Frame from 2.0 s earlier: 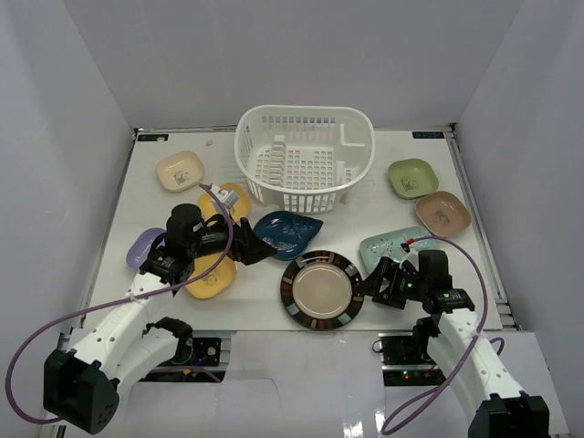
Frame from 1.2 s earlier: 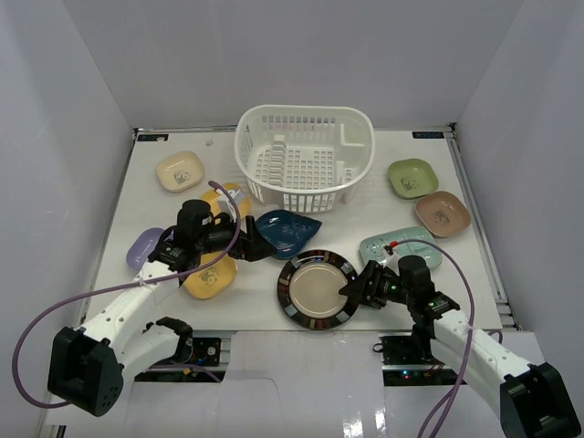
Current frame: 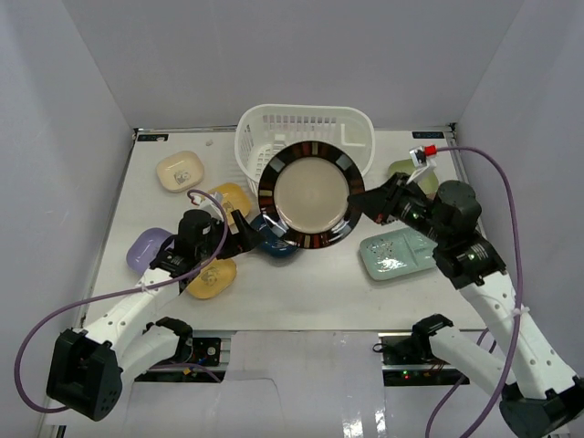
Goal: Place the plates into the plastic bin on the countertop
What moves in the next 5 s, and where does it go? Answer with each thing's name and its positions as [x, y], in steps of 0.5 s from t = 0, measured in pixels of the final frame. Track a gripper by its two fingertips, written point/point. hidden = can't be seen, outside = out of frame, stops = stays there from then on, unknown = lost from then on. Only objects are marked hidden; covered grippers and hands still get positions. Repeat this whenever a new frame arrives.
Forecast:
round dark-rimmed plate: [311, 194] [313, 142] [308, 156] [303, 164] stops
blue leaf-shaped plate: [285, 233] [285, 233] [285, 233] [285, 233] [286, 235] [295, 244] [304, 245] [302, 221] [301, 139] [305, 160] [309, 162]
robot's left gripper: [243, 245]/[264, 238] [242, 246]/[263, 237] [242, 250]/[263, 240] [251, 243]/[264, 237] [257, 239]/[257, 239] [265, 248]/[265, 248] [272, 243]/[272, 243] [255, 216]/[275, 220] [236, 221]/[260, 226] [239, 223]/[264, 230] [240, 224]/[265, 231]
robot's right gripper: [349, 195]/[349, 195] [340, 139]/[340, 139] [330, 151]/[334, 153] [316, 155]/[339, 158] [327, 175]/[348, 173] [330, 226]/[350, 220] [320, 243]/[325, 241] [320, 204]/[321, 203] [321, 140]/[323, 140] [318, 157]/[326, 158] [312, 151]/[335, 152]

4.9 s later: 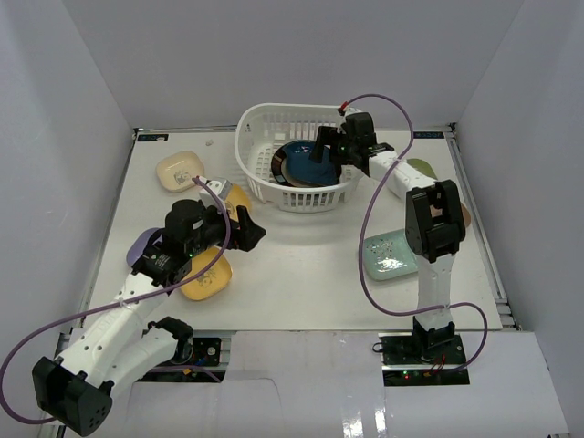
pale teal rectangular plate: [400, 253] [400, 253] [400, 253] [398, 251] [387, 258] [394, 202] [320, 135] [311, 149] [305, 159] [307, 163] [309, 166]
robot's left gripper: [240, 224]/[265, 231] [243, 225]/[267, 233] [251, 230]/[274, 244] [250, 230]/[274, 242] [250, 230]/[274, 242] [242, 226]/[268, 236] [233, 222]/[261, 228] [228, 222]/[257, 225] [215, 230]/[242, 225] [203, 222]/[224, 209] [198, 217]/[214, 206]
robot's right gripper: [311, 156]/[334, 157] [363, 157]/[377, 160] [427, 238]/[441, 256] [412, 257]/[422, 272] [402, 264]/[402, 264] [415, 211]/[416, 211] [341, 125]/[341, 125] [327, 143]/[328, 143] [314, 144]/[325, 148] [305, 141]/[323, 141] [271, 218]/[282, 211]

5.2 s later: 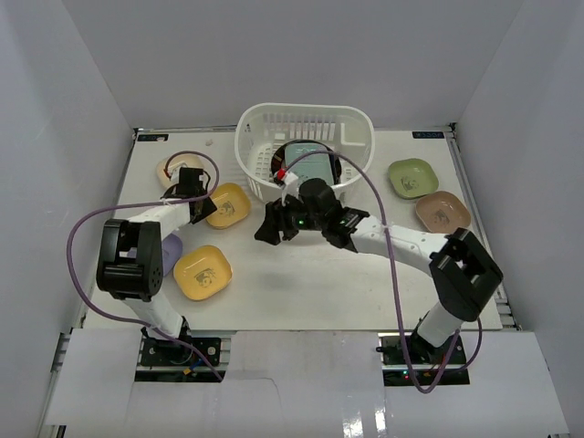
yellow square plate: [225, 204] [225, 196] [219, 176] [255, 143] [298, 140] [312, 149] [309, 153] stops
yellow square plate: [203, 273] [203, 273] [206, 275] [248, 256] [328, 199] [348, 168] [333, 129] [312, 147] [308, 151] stops
cream square plate: [180, 171] [180, 171] [180, 171] hidden [180, 171] [180, 171] [180, 171] [180, 171] [180, 171] [182, 170] [185, 154]
robot's left gripper: [201, 215]/[210, 210] [203, 206]/[203, 206] [195, 186]/[195, 186] [238, 140]/[238, 140] [282, 137]/[282, 137] [284, 149]/[295, 149] [253, 143]/[278, 140] [166, 194]/[184, 177] [161, 193]/[174, 177] [171, 188]/[171, 188] [173, 170]/[173, 170]
robot's right gripper: [254, 235]/[266, 227] [225, 258]/[238, 250] [227, 265]/[227, 264] [271, 239]/[271, 239] [362, 202]/[362, 202] [376, 172]/[376, 172] [358, 134]/[358, 134] [329, 145]/[333, 146] [345, 140]/[361, 142] [425, 191]/[444, 201] [416, 220]/[435, 229]

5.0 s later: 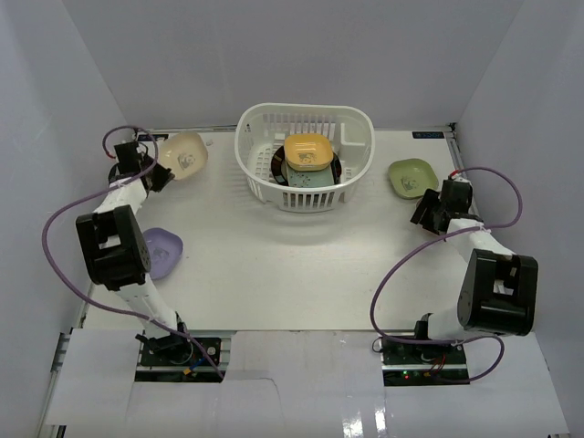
cream square plate: [182, 155] [276, 114] [301, 134] [310, 147] stops
brown square plate: [444, 217] [437, 235] [410, 184] [361, 124] [300, 141] [308, 146] stops
purple square plate: [154, 253] [154, 253] [154, 253] [154, 253] [154, 253] [154, 253] [153, 254] [168, 257] [211, 169] [298, 129] [301, 132]
green square plate: [412, 178] [412, 178] hidden [412, 178] [412, 178] [412, 178] [412, 178] [413, 178] [414, 178] [398, 172] [395, 169]
robot's left gripper: [173, 175]/[173, 175] [249, 124]/[249, 124] [289, 149]/[289, 149] [273, 143]/[293, 141] [205, 171]/[227, 165] [173, 248]/[195, 237] [175, 259]/[191, 251] [185, 252]/[185, 252] [230, 144]/[230, 144] [322, 133]/[322, 133] [327, 131]/[329, 132]
robot's right gripper: [416, 219]/[436, 227] [415, 226]/[418, 227] [410, 205]/[410, 205] [353, 133]/[353, 133] [292, 143]/[292, 143] [286, 159]/[301, 151] [374, 154]/[390, 153] [395, 187]/[411, 188] [395, 182]/[395, 182] [385, 180]/[385, 180] [381, 177]/[381, 177]

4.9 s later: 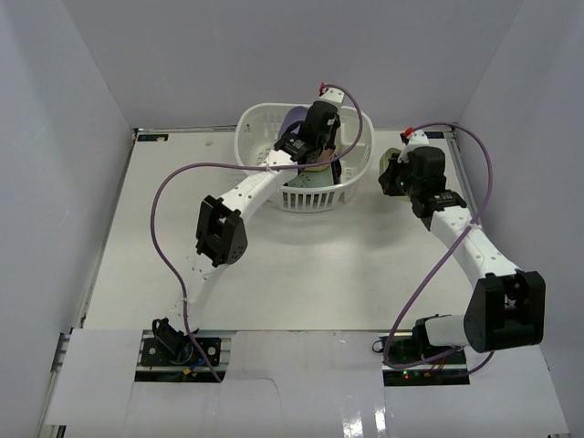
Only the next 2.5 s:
purple square plate: [298, 129] [308, 144] [308, 144] [324, 133] stops
green square plate: [394, 171] [397, 162] [329, 135] hidden hidden hidden
robot's left gripper: [327, 132]/[327, 132] [316, 125]/[343, 133] [247, 138]/[282, 140] [214, 200]/[247, 200] [216, 200]/[249, 199] [221, 193]/[253, 192]
robot's right gripper: [380, 178]/[380, 178] [384, 171]/[384, 171] [326, 132]/[326, 132] [292, 164]/[292, 164] [291, 151]/[305, 141] [302, 152]/[329, 137]

